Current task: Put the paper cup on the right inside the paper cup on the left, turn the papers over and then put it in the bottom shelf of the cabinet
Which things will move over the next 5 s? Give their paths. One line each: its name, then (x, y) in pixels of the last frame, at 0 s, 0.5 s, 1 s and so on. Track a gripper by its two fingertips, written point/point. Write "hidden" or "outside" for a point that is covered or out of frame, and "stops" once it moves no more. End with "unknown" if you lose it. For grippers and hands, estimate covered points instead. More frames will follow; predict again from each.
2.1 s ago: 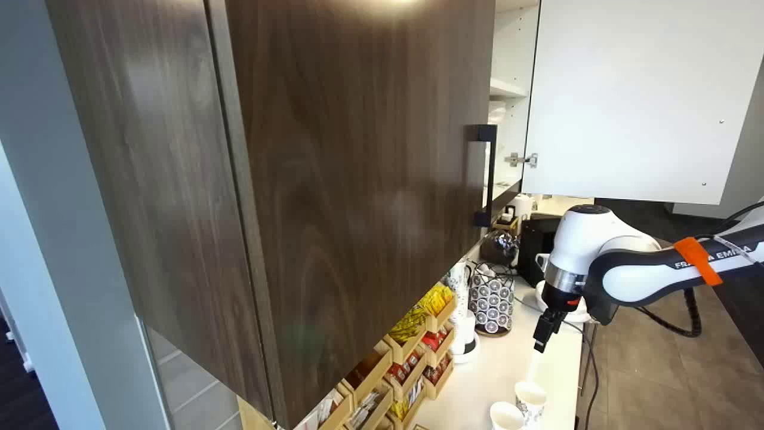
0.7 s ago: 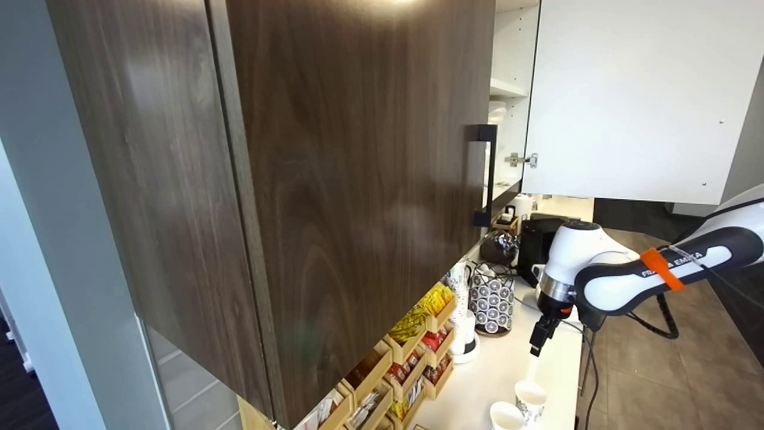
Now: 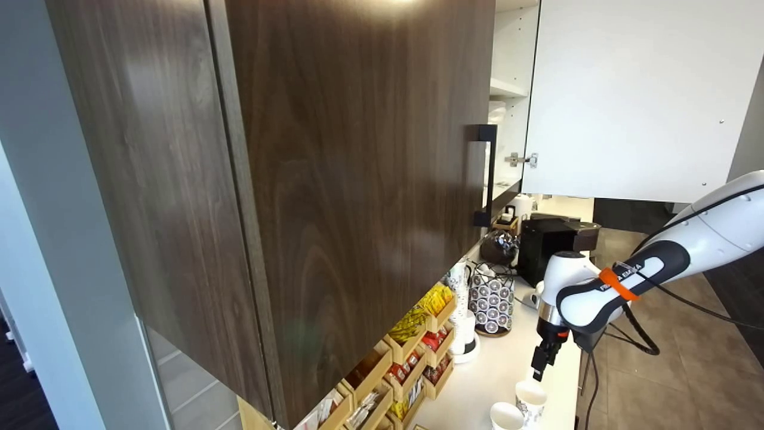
patterned paper cup: (529, 404) (529, 404) (529, 404) (529, 404) (529, 404) (527, 397) (519, 369) (518, 376) (517, 386) (516, 397) (510, 411)
gripper: (549, 364)/(538, 379) (551, 367)/(540, 382) (550, 376)/(538, 391) (544, 384)/(534, 395) (538, 395)/(535, 398) (532, 390)/(532, 390) (525, 359)/(525, 359) (522, 360)/(522, 360) (525, 380)/(525, 380) (521, 386)/(521, 386) (517, 390)/(517, 390)

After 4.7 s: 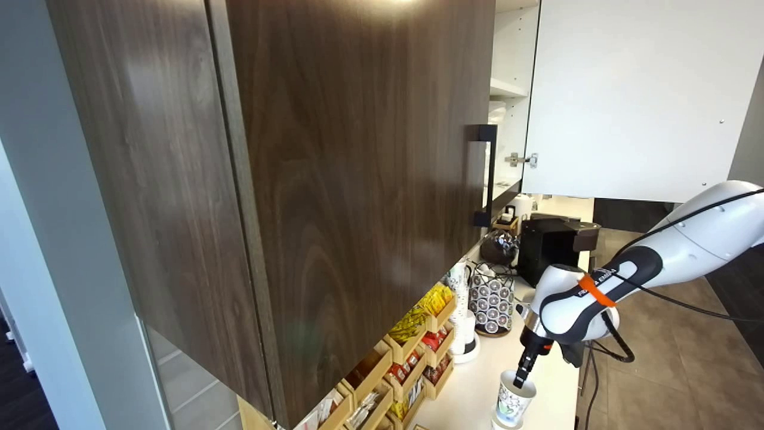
patterned paper cup: (514, 399) (508, 417) (507, 421) (510, 421) (517, 421) (524, 421) (528, 420) (531, 422) (538, 425) (546, 427) (547, 428)
patterned paper cup: (505, 424) (505, 426) (505, 426) (509, 426) (515, 425) (522, 424) (525, 424) (528, 425) (535, 426) (542, 428) (543, 429)
gripper: (518, 385)/(518, 386) (518, 393)/(517, 395) (521, 403)/(517, 416) (531, 390)/(524, 409) (535, 379)/(526, 397) (534, 379)/(522, 395) (527, 371)/(516, 387) (525, 378)/(526, 400) (524, 379)/(527, 401) (533, 407)/outside (532, 420)/outside

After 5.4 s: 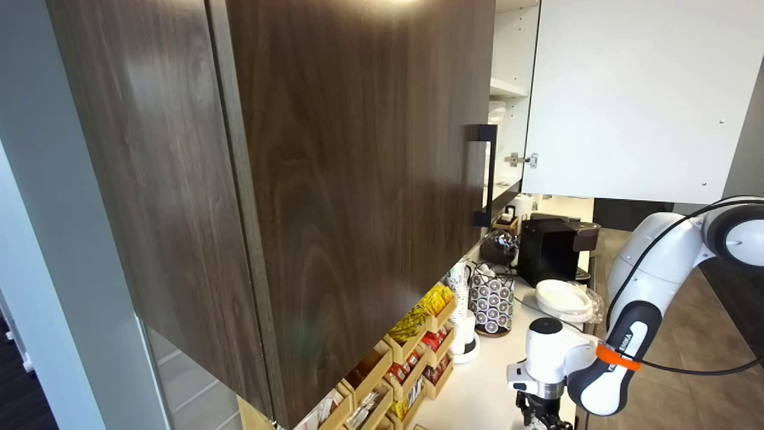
patterned paper cup: (546, 428) (546, 428) (546, 429) (544, 425) (540, 409) (533, 387) (525, 367) (520, 319) (538, 282) (549, 262) (542, 232)
patterned paper cup: (541, 429) (540, 429) (540, 429) (538, 426) (534, 410) (527, 388) (519, 366) (515, 317) (532, 279) (545, 258) (538, 228)
gripper: (528, 425)/outside (518, 427)/outside outside outside (513, 415)/outside (518, 386)/(529, 405) (505, 364)/(513, 383) (496, 305)/(500, 323) (519, 265)/(520, 282) (531, 243)/(531, 259) (523, 216)/(521, 232)

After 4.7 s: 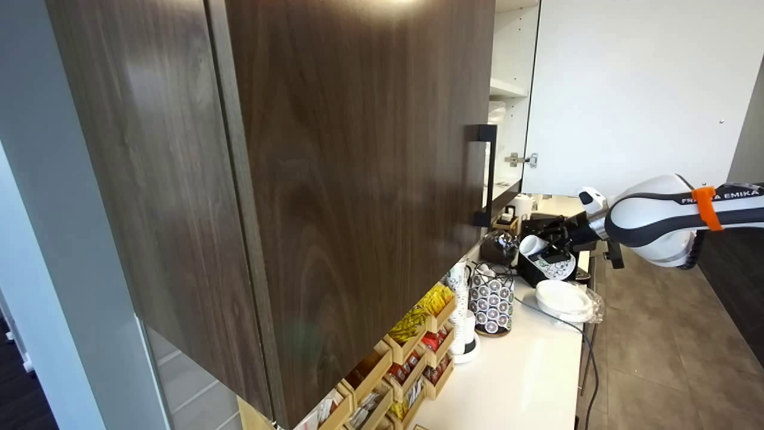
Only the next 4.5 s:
patterned paper cup: (550, 259) (538, 218) (530, 180) hidden hidden hidden hidden hidden (483, 178) (483, 178)
patterned paper cup: (546, 256) (534, 214) (526, 176) hidden hidden hidden hidden hidden (483, 173) (483, 173)
gripper: (531, 242)/(530, 258) (523, 200)/(521, 215) (520, 159)/(514, 172) (493, 150)/(485, 159) (473, 152)/(465, 159) (466, 159)/(457, 165) (478, 152)/(467, 160) (495, 144)/(486, 158) (499, 141)/(494, 160) (519, 143)/(523, 167)

